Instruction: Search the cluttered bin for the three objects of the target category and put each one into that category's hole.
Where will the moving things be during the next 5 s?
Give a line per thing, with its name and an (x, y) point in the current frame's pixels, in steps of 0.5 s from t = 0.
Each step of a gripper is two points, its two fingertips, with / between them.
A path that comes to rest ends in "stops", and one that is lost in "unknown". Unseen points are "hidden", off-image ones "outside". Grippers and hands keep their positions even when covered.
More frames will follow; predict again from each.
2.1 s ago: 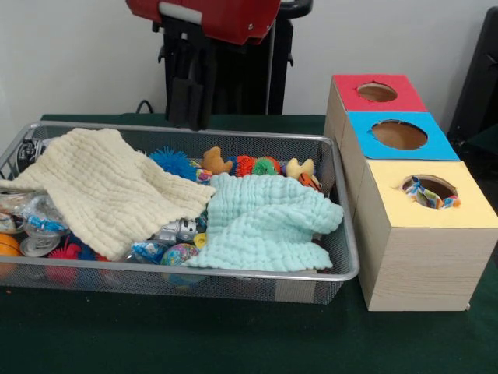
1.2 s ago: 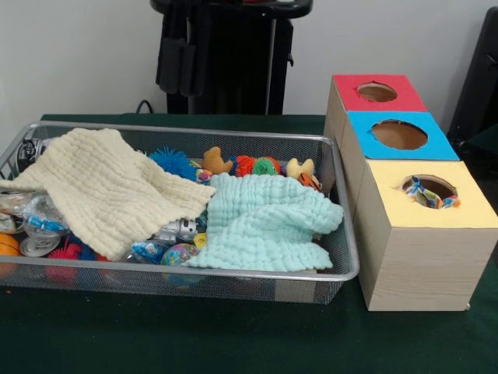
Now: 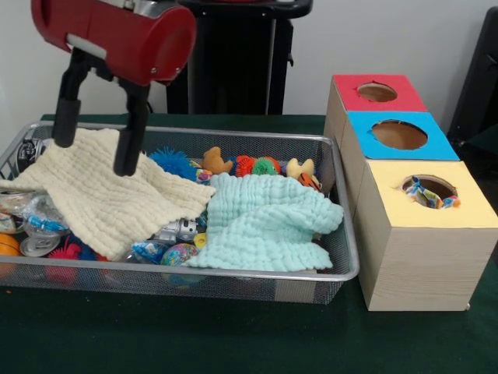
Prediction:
gripper: (102, 167)/(59, 145) (74, 175)/(35, 152) (85, 183)/(48, 161) (81, 175)/(45, 153) (78, 163)/(40, 140) (77, 150)/(39, 126) (76, 146)/(40, 123) (83, 175)/(47, 155) (88, 193)/(54, 173) (90, 194)/(58, 175) (63, 205)/(34, 187)

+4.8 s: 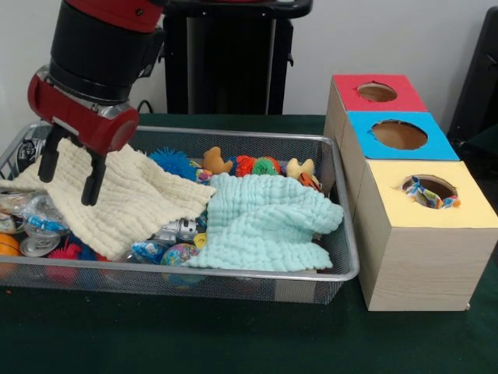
gripper: (72, 200)/(42, 182) (59, 210)/(31, 192) (77, 207)/(50, 189) (100, 201)/(74, 185) (101, 204)/(76, 188) (97, 213)/(73, 198) (86, 216)/(86, 216) (89, 210)/(89, 210) (123, 160)/(123, 160) (136, 124)/(136, 124) (118, 161)/(111, 157)

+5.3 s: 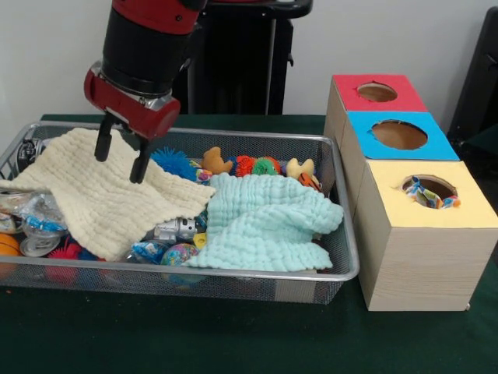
cream cloth: (107, 189) (107, 189) (107, 189) (107, 188) (109, 189) (122, 189) (141, 188) (177, 183) (223, 182) (258, 182) (261, 202)
large blue spiky ball: hidden hidden hidden (91, 229) (92, 228) (100, 221) (124, 206) (176, 191) (226, 191) (255, 194) (264, 228)
silver toy robot: (160, 231) (160, 231) (160, 231) (160, 230) (160, 230) (169, 230) (182, 229) (200, 228) (214, 229) (213, 228) (210, 232)
gripper: (124, 177)/(98, 160) (109, 186)/(84, 169) (103, 212)/(80, 197) (109, 224)/(87, 209) (97, 219)/(97, 219) (110, 214)/(110, 214) (140, 173)/(140, 173) (177, 148)/(177, 148) (235, 145)/(235, 145) (263, 149)/(263, 149) (256, 151)/(253, 150)

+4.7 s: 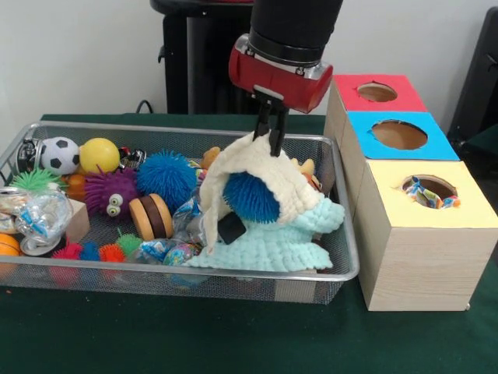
cream cloth: (257, 183) (263, 215) (260, 214) stops
large blue spiky ball: (252, 196) (272, 249) (265, 246) stops
silver toy robot: (212, 228) (209, 235) stops
gripper: (259, 150)/(259, 150) (268, 157)/(237, 143) (255, 152)/(224, 138) (252, 112)/(219, 95) (246, 96)/(208, 77) (208, 116)/(171, 95) (127, 151)/(93, 129) (103, 186)/(71, 164) (110, 204)/(79, 183) (112, 206)/(81, 185) (134, 206)/(102, 185)

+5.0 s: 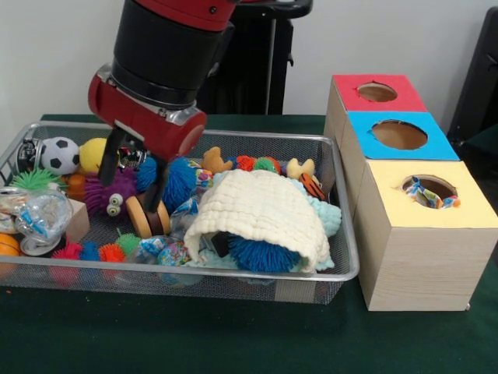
crushed clear plastic bottle: (44, 217) (44, 217) (44, 217) (44, 217) (44, 217) (44, 217) (44, 217) (43, 217) (42, 217) (42, 218) (54, 218)
gripper: (135, 206)/(102, 185) (148, 206)/(115, 186) (142, 208)/(109, 187) (96, 209)/(64, 186) (43, 199)/(11, 173) (21, 207)/outside (3, 237)/outside (17, 252)/outside (22, 253)/outside (18, 249)/outside (30, 246)/(10, 227)

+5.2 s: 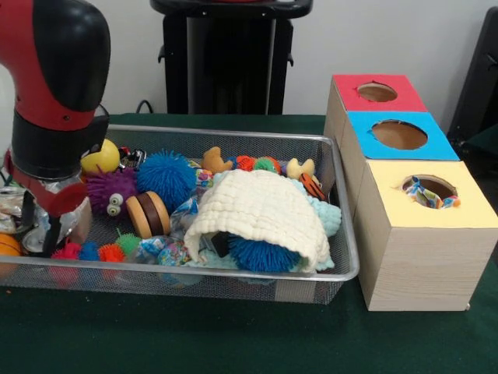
crushed clear plastic bottle: (61, 217) (115, 214) (118, 196) (113, 193) (97, 208) stops
crushed black can: (42, 244) (75, 236) (107, 227) stops
gripper: (41, 245)/(22, 227) (79, 242)/(60, 226) (111, 234)/(91, 218) (132, 221)/(107, 205) (132, 178)/(99, 157) (130, 115)/(103, 94) (170, 110)/(145, 92) (208, 127)/(181, 111) (241, 135)/(209, 120) (214, 149)/(183, 132) (152, 153)/(125, 133)

